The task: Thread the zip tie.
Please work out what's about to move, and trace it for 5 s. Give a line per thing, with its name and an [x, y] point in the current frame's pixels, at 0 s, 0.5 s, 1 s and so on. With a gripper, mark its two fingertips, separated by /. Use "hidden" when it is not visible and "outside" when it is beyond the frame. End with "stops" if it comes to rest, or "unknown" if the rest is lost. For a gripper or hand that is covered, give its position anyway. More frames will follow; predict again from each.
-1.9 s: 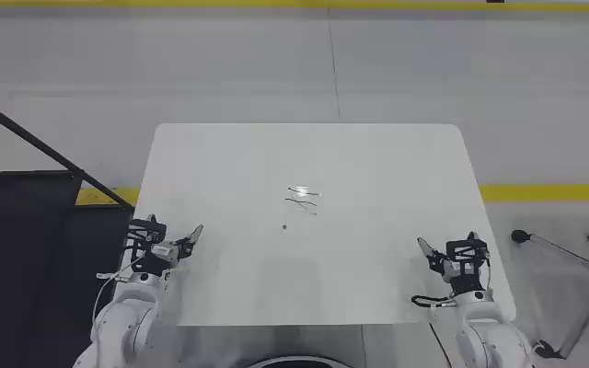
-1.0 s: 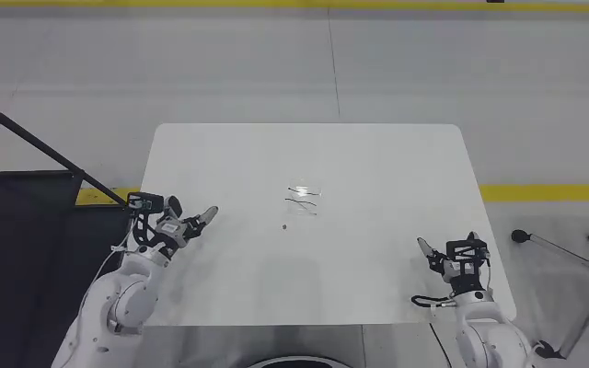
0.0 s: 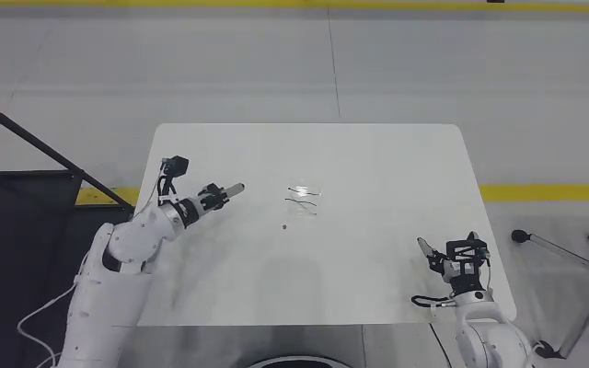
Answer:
robot's left gripper: [217, 191]/[244, 186] [243, 189]/[266, 179] [247, 188]/[274, 176] [267, 187]/[297, 180] [278, 187]/[297, 182] [282, 187]/[298, 183] [288, 187]/[296, 185] [292, 185]/[293, 185] [291, 185]/[292, 185] [287, 176]/[287, 176] [289, 172]/[289, 172]
robot's right gripper: [416, 240]/[474, 235] [416, 240]/[474, 235] [416, 240]/[474, 235] [416, 240]/[474, 235] [416, 240]/[474, 235] [416, 240]/[474, 235] [416, 240]/[474, 235] [416, 240]/[474, 235] [416, 240]/[474, 235] [416, 239]/[474, 234] [395, 222]/[448, 212]

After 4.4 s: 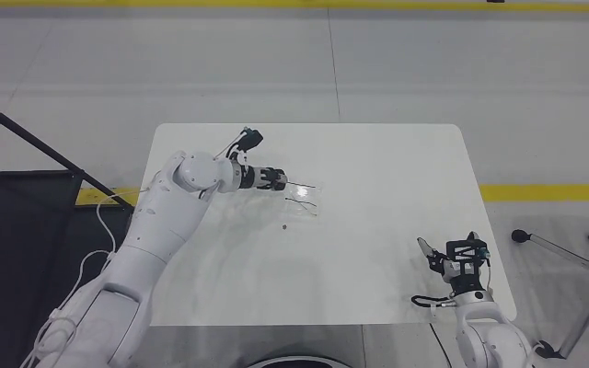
black zip tie: [299, 185] [306, 185] [312, 186] [320, 187] [332, 194] [338, 201] [342, 205] [343, 206] [343, 208] [344, 209] [343, 203]
robot's left gripper: [287, 179]/[288, 179] [289, 171]/[289, 171] [288, 172]/[288, 172] [307, 180]/[307, 180] [316, 184]/[316, 184] [322, 192]/[322, 192] [326, 196]/[327, 196] [327, 197]/[328, 198] [328, 199]/[328, 199] [328, 200]/[329, 200] [326, 191]/[329, 193]
robot's right gripper: [416, 240]/[474, 235] [401, 226]/[456, 216] [391, 219]/[442, 208] [376, 211]/[404, 213] [365, 210]/[383, 214] [362, 208]/[367, 214] [355, 204]/[356, 209] [352, 207]/[352, 210] [349, 210]/[350, 211] [349, 210]/[350, 211] [353, 206]/[353, 206]

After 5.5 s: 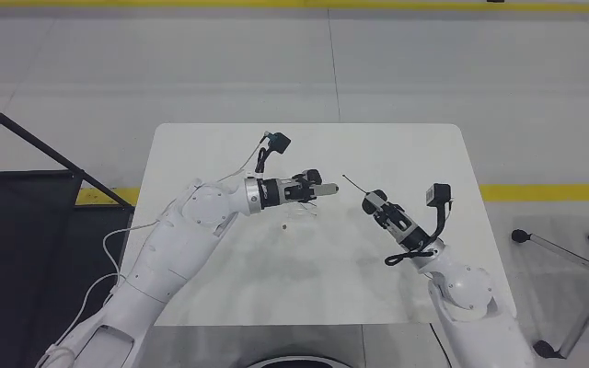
black zip tie: [358, 188] [358, 188] [361, 185] [362, 184] [363, 185] [363, 187] [362, 188] [361, 187] [350, 181] [317, 174] [284, 167]
robot's left gripper: [318, 178]/[336, 189] [319, 179]/[338, 189] [338, 178]/[353, 179] [359, 179]/[365, 178] [363, 180]/[367, 180] [364, 182]/[367, 181] [362, 182]/[364, 181] [362, 181]/[362, 181] [348, 170]/[348, 170] [319, 168]/[319, 168] [285, 158]/[285, 157]
robot's right gripper: [367, 192]/[367, 192] [367, 192]/[367, 192] [372, 188]/[372, 188] [370, 190]/[370, 190] [370, 192]/[370, 192] [371, 193]/[371, 193] [370, 194]/[370, 194] [369, 194]/[369, 194] [379, 183]/[375, 192] [385, 180]/[379, 195] [330, 202]/[352, 190]

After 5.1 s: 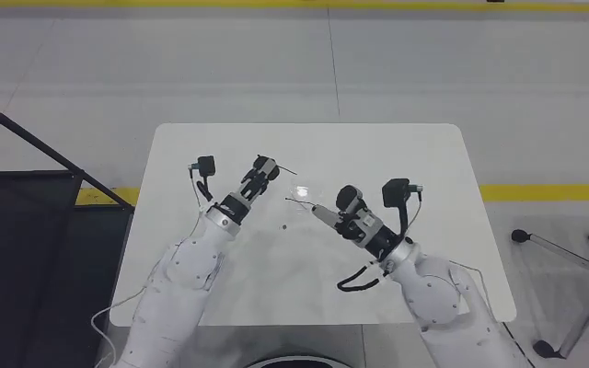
black zip tie: [277, 166] [248, 171] [222, 172] [213, 173] [213, 174] [213, 174] [213, 174] [214, 174] [223, 176] [232, 177] [269, 186]
black zip tie: [301, 201] [301, 201] [301, 201] [301, 201] [301, 201] [301, 201] [301, 201] [299, 201] hidden hidden [285, 187]
robot's left gripper: [273, 159]/[273, 159] [232, 167]/[232, 167] [216, 166]/[216, 166] [208, 169]/[208, 169] [208, 169]/[208, 169] [208, 169]/[208, 169] [208, 169]/[208, 169] [208, 169]/[208, 169] [208, 169]/[208, 169] [221, 171]/[221, 171] [270, 181]/[270, 181]
robot's right gripper: [314, 210]/[343, 191] [293, 217]/[330, 191] [256, 232]/[301, 193] [256, 218]/[297, 182] [268, 209]/[296, 185] [276, 204]/[293, 188] [277, 202]/[291, 190] [280, 196]/[288, 190] [283, 187]/[284, 186] [287, 171]/[287, 171] [283, 175]/[283, 175]

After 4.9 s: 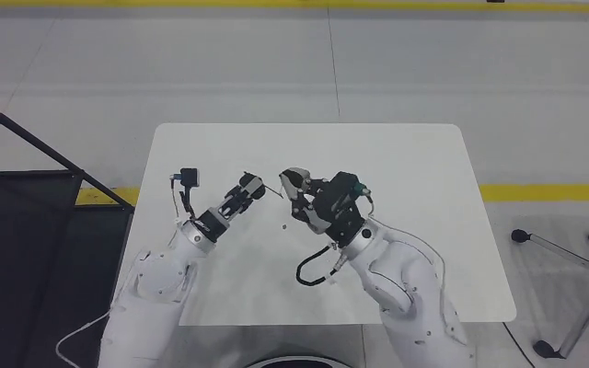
black zip tie: [263, 185] [291, 191] [290, 205] [294, 202] [307, 197] [311, 199] [314, 200] stops
black zip tie: [283, 187] [295, 190] [293, 190] [298, 181] [306, 179] [310, 178] [309, 178] [306, 177] [304, 176] [306, 180] [309, 187]
robot's left gripper: [260, 177]/[260, 177] [290, 183]/[290, 183] [290, 196]/[290, 196] [292, 194]/[292, 194] [305, 189]/[306, 189] [310, 190]/[311, 190] stops
robot's right gripper: [280, 174]/[281, 173] [297, 181]/[298, 181] [297, 180]/[297, 180] [305, 166]/[306, 166] [316, 167]/[317, 167] [324, 166]/[324, 165] [320, 168]/[321, 168] [320, 166]/[320, 166] [317, 167]/[318, 167] [317, 173]/[317, 173] [320, 180]/[320, 179]

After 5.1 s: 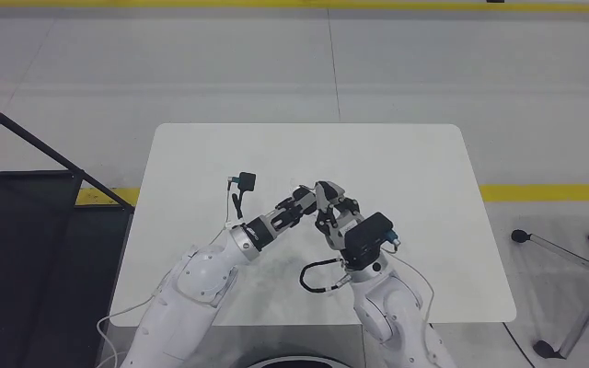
black zip tie: [315, 202] [317, 204] [318, 206] [320, 207] [321, 208] [320, 207] [313, 199] [307, 189] stops
robot's left gripper: [315, 193]/[315, 193] [315, 194]/[315, 194] [318, 197]/[318, 197] [321, 199]/[322, 199] [320, 199]/[320, 199] [321, 200]/[321, 200] [312, 190]/[312, 190] [304, 181]/[305, 181] stops
robot's right gripper: [317, 182]/[318, 181] [318, 180]/[319, 180] [319, 179]/[319, 179] [318, 177]/[318, 177] [322, 175]/[323, 174] [317, 177]/[317, 177] [314, 183]/[346, 170] [336, 195]/[378, 182] [334, 198]/[373, 188] [326, 198]/[344, 199] [323, 191]/[325, 192]

